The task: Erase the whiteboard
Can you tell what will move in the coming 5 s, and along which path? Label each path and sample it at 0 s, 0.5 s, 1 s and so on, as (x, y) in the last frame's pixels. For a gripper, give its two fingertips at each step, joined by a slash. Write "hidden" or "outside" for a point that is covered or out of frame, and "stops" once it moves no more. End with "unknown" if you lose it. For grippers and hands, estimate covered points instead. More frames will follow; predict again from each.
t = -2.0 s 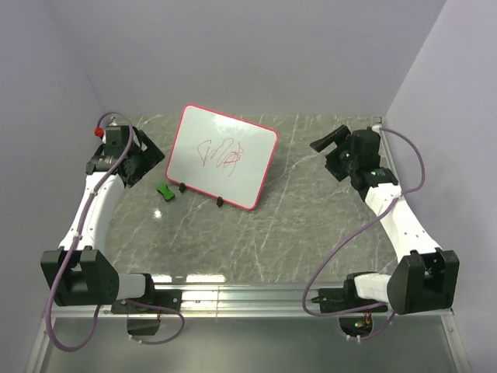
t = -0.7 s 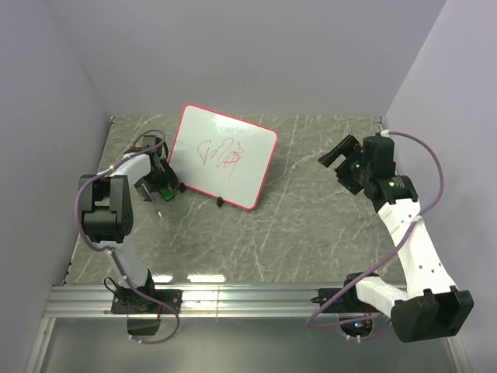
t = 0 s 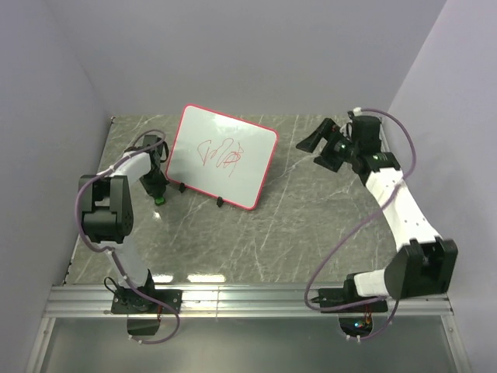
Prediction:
green eraser: (158, 197) (189, 148) (234, 151) (238, 146) (240, 148) (241, 154) (211, 161) (212, 167) (236, 171) (230, 171) (211, 168)
robot's left gripper: (158, 196)/(159, 196) (190, 148)/(191, 148) (235, 153)/(235, 153) (240, 149)/(240, 148) (241, 150)/(241, 150) (241, 157)/(241, 157) (211, 165)/(211, 165) (222, 171)/(222, 171) (239, 174)/(240, 174) (233, 173)/(233, 173) (210, 170)/(211, 170)
robot's right gripper: (298, 145)/(314, 159) (271, 138)/(285, 149) (262, 124)/(278, 133) (260, 127)/(273, 135) (259, 137)/(265, 140) (258, 144)/(263, 146) (259, 146)/(264, 147) stops

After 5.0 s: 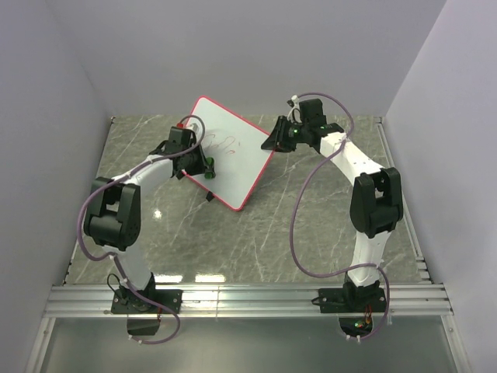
green eraser: (209, 168) (246, 176) (229, 172) (218, 172) (240, 179) (211, 152) (211, 142) (244, 143) (233, 144) (221, 140) (225, 133)
robot's left gripper: (211, 170)/(212, 170) (247, 179)/(248, 179) (225, 173)/(225, 173) (220, 175)/(221, 175) (241, 182)/(242, 182) (211, 153)/(212, 153) (211, 145)/(211, 145) (253, 152)/(254, 152) (229, 145)/(229, 145) (215, 145)/(216, 145) (256, 134)/(256, 134)

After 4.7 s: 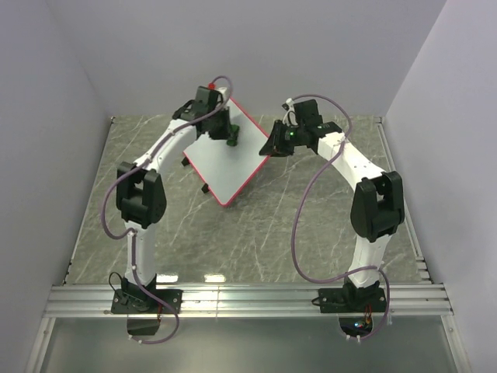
green eraser: (233, 135) (219, 131) (205, 132) (212, 129) (217, 124) (209, 124) (196, 132) (180, 123) (163, 172) (172, 184) (177, 188)
robot's left gripper: (234, 138)/(235, 138) (239, 131)/(240, 131) (201, 137)/(202, 137) (209, 133)/(210, 133) (228, 127)/(229, 127) (205, 127)/(205, 127) (197, 134)/(198, 134) (182, 124)/(183, 124) (163, 170)/(163, 170) (152, 194)/(172, 184) (146, 191)/(170, 179)
robot's right gripper: (260, 154)/(263, 155) (260, 155)/(263, 156) (259, 157)/(261, 157) (259, 158)/(261, 159) (259, 159)/(261, 160) (258, 159)/(260, 160) (257, 159)/(259, 160) (247, 153)/(267, 159) (290, 123)/(311, 132) (301, 149)/(320, 159) (299, 167)/(318, 174)

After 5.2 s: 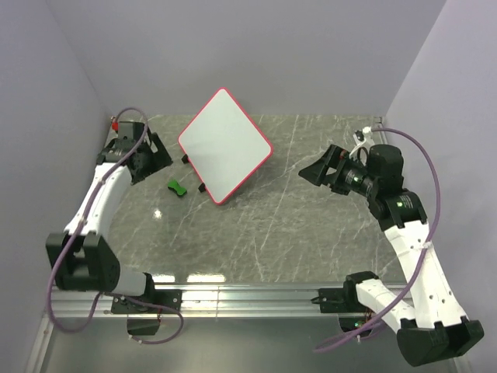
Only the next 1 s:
robot's left gripper: (145, 177)/(169, 163) (137, 127)/(162, 111) (138, 119)/(164, 103)
robot's right gripper: (301, 171)/(320, 178) (309, 180)/(330, 186) (312, 181)/(335, 186)

